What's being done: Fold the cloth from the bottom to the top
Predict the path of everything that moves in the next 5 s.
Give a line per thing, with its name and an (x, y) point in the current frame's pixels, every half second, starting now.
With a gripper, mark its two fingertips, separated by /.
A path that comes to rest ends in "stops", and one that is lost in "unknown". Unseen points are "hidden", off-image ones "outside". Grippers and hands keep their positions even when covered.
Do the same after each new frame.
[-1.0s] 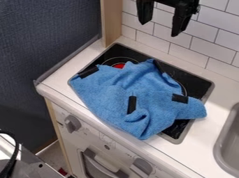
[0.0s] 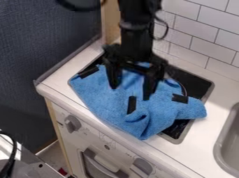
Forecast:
blue cloth: (134, 97) (134, 97) (134, 97) (134, 97) (135, 92) (143, 81) (150, 74) (150, 79) (150, 80) (149, 81) (148, 81)
black robot gripper: (114, 88)/(146, 100) (125, 108)/(153, 116) (126, 117)/(150, 124) (130, 123)/(141, 126) (129, 100)/(135, 102) (145, 57)/(150, 58) (167, 46)/(172, 47) (168, 59)/(174, 61) (168, 58)/(180, 63) (167, 54)/(186, 63) (166, 49)/(193, 62)

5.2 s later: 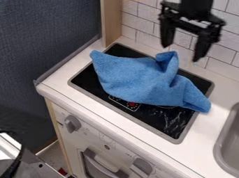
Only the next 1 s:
black robot gripper: (165, 47)/(195, 62) (185, 70)/(216, 90) (196, 84)/(229, 106)

